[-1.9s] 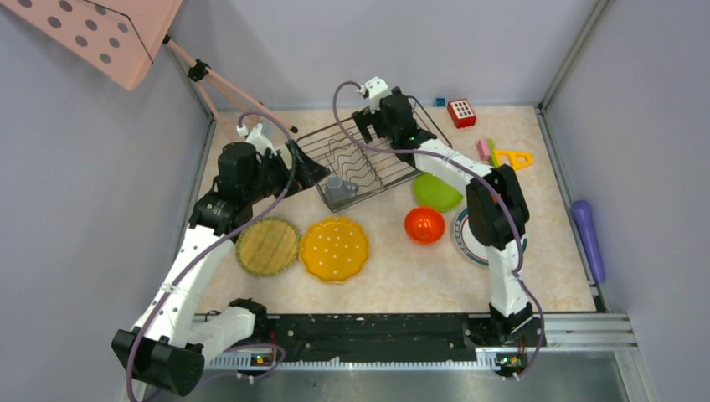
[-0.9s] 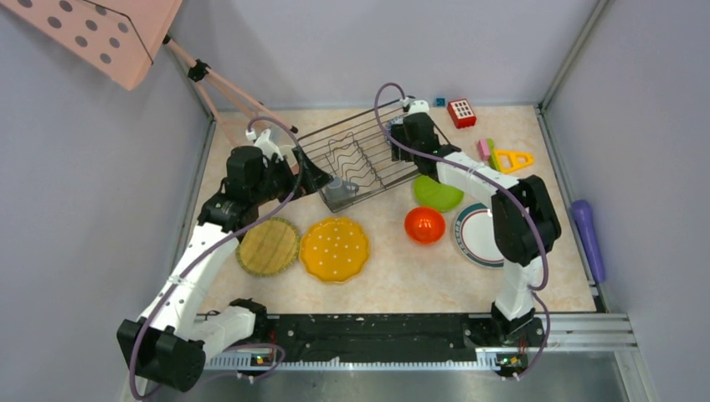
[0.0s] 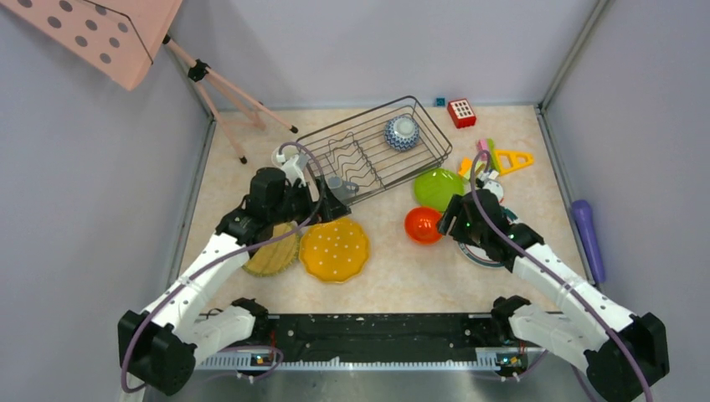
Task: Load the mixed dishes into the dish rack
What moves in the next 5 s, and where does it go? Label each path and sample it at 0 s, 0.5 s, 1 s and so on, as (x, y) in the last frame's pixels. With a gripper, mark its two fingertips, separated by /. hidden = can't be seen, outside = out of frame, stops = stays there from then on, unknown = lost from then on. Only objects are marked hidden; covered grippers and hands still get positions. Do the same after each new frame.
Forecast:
orange bowl: (425, 225) (425, 225) (420, 229) (418, 228) (418, 226) (417, 229) (414, 219) (413, 211) (413, 208) (411, 205) (409, 177)
robot's left gripper: (328, 214)/(349, 210) (333, 217)/(355, 214) (344, 225)/(366, 223) (364, 218)/(389, 217) (391, 208)/(408, 210) (398, 221)/(398, 221) (390, 219)/(390, 219) (399, 208)/(399, 208) (399, 206)/(399, 206) (389, 205)/(403, 201) (338, 185)/(361, 181)
robot's right gripper: (439, 224)/(459, 231) (435, 237)/(443, 240) (439, 236)/(439, 236) (436, 232)/(437, 233) (438, 230)/(438, 230) (435, 227)/(438, 228) (425, 215)/(452, 222) (419, 208)/(435, 215) (420, 207)/(430, 218) (419, 208)/(426, 216) (409, 158)/(428, 160)

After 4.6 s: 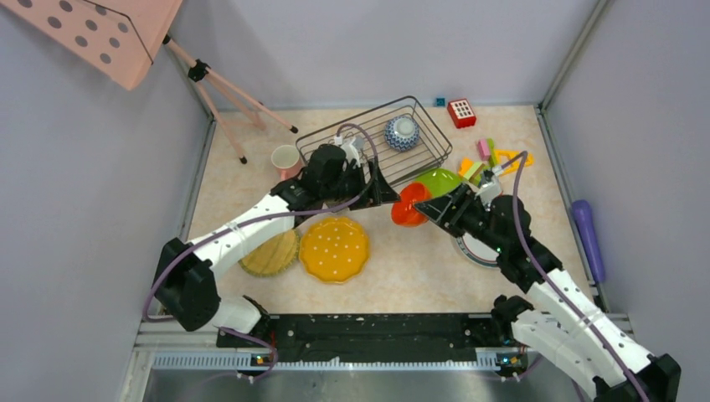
orange bowl: (410, 204) (409, 167) (404, 152) hidden (394, 164) stops
yellow dotted plate: (334, 249) (334, 249) (334, 249) (334, 249) (334, 249) (334, 249) (334, 249) (334, 249) (334, 249) (350, 262) (358, 263)
robot's left gripper: (380, 202)/(399, 197) (319, 187)/(345, 182) (292, 199)/(321, 194) (292, 201)/(320, 198) (295, 202)/(324, 199) (295, 204)/(323, 201) (293, 234)/(316, 228) (295, 252)/(314, 244) (296, 248)/(315, 241) (306, 247)/(328, 242) (316, 251)/(337, 250)
robot's right gripper: (417, 204)/(427, 212) (403, 148)/(424, 148) (389, 152)/(408, 143) (393, 163)/(409, 151) (379, 169)/(404, 152) (380, 165)/(409, 151) (391, 219)/(413, 213) (367, 250)/(384, 245) (362, 242)/(366, 241) (379, 244)/(379, 244) (384, 239)/(384, 239)

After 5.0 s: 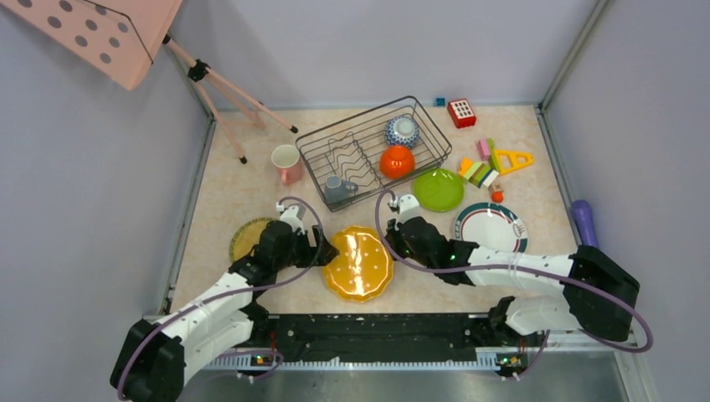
wire dish rack: (374, 152) (374, 152) (374, 152) (374, 152) (374, 152) (374, 152) (374, 152) (375, 156) (375, 167) stops
grey mug: (339, 190) (339, 190) (339, 190) hidden hidden hidden hidden (345, 196) (353, 213) stops
yellow dotted plate: (358, 263) (365, 267) (368, 265) (362, 227) (356, 189) (349, 157) (340, 136) (338, 122) (343, 130) (339, 143) (339, 153)
robot's left gripper: (316, 252)/(338, 251) (331, 246)/(349, 250) (347, 251)/(353, 254) (349, 247)/(352, 249) (335, 195)/(340, 198) (318, 138)/(325, 141) (312, 116)/(318, 120) (320, 108)/(326, 113) (326, 114)/(332, 119) (325, 130)/(330, 135) (323, 140)/(329, 144)
robot's right gripper: (384, 239)/(384, 239) (384, 235)/(384, 234) (386, 232)/(386, 232) (383, 228)/(391, 220) (397, 196)/(423, 185) (397, 167)/(423, 181) (398, 176)/(412, 188) (404, 180)/(405, 181) (414, 190)/(414, 190) stops

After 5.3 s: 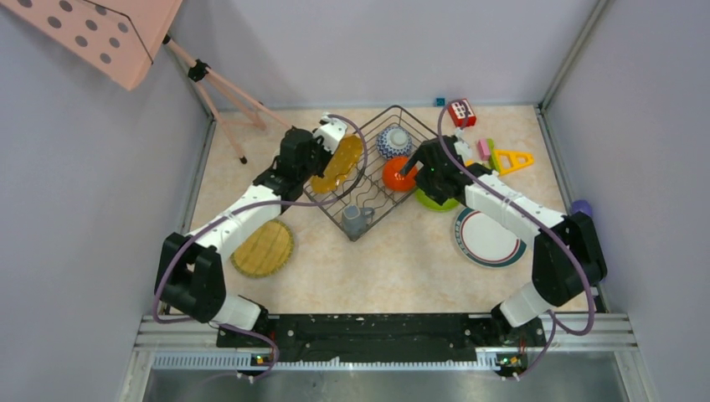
woven bamboo plate: (262, 247) (262, 247) (262, 247) (262, 247) (262, 247) (263, 249) (262, 252) (262, 252) (276, 242) (277, 235) (255, 259)
robot's left gripper: (322, 149)/(327, 153) (319, 143)/(338, 155) (311, 124)/(338, 138) (271, 154)/(299, 149) (249, 242)/(265, 219) (262, 273)/(269, 246) (264, 277)/(270, 249) (253, 285)/(260, 255) (276, 268)/(276, 267) (269, 257)/(269, 257) (244, 231)/(244, 231)
robot's right gripper: (402, 172)/(426, 192) (408, 167)/(433, 187) (415, 166)/(442, 184) (417, 176)/(446, 189) (411, 188)/(439, 194) (412, 192)/(439, 198) (413, 196)/(440, 202) (412, 196)/(439, 201) (411, 197)/(438, 202) (409, 199)/(435, 203) (403, 204)/(427, 205)

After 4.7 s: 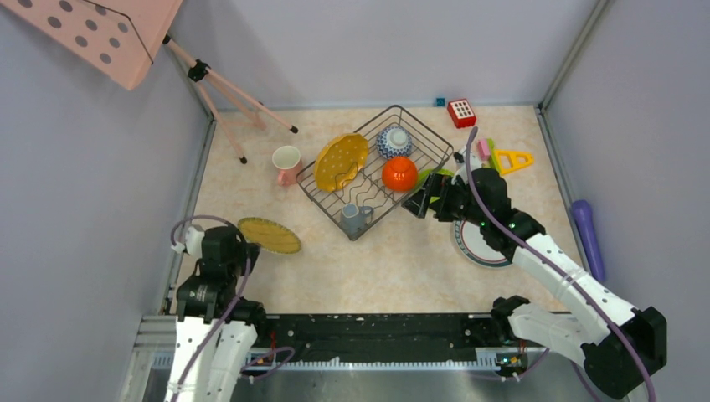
woven bamboo plate: (270, 235) (242, 281) (239, 286) (236, 288) (236, 288) (236, 288) (239, 283) (261, 242) (288, 189) (349, 154) (353, 170)
robot's left gripper: (257, 246)/(257, 246) (244, 217)/(244, 217) (254, 253)/(264, 241) (198, 215)/(215, 201) (194, 195)/(213, 183) (203, 198)/(221, 187) (202, 201)/(221, 190) (218, 200)/(237, 192) (226, 195)/(244, 188) (253, 186)/(261, 182) (268, 175)/(269, 175)
robot's right gripper: (404, 203)/(428, 204) (402, 205)/(426, 206) (380, 222)/(400, 217) (303, 261)/(322, 255) (265, 275)/(285, 274) (252, 286)/(268, 288) (266, 285)/(266, 285) (280, 238)/(281, 238) (315, 187)/(315, 187) (381, 151)/(382, 150) (377, 161)/(377, 160)

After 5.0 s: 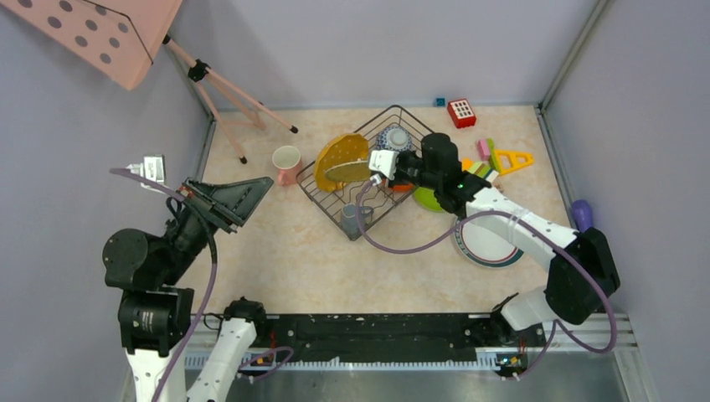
robot's left gripper: (268, 175)/(269, 175) (290, 183)/(292, 182) (300, 190)/(302, 189) (293, 186)/(299, 184) (278, 182)/(293, 176) (279, 177)/(295, 169) (301, 182)/(314, 177) (346, 178)/(351, 178) (369, 179)/(374, 180) (354, 161)/(359, 161) (351, 158)/(357, 158)
robot's right gripper: (377, 160)/(377, 160) (373, 153)/(373, 153) (367, 153)/(367, 152) (362, 161)/(362, 161) (351, 148)/(360, 117) (376, 131)/(402, 104) (400, 183)/(426, 177) (418, 198)/(445, 195) (431, 204)/(459, 209) (445, 212)/(470, 223) (452, 207)/(465, 218)

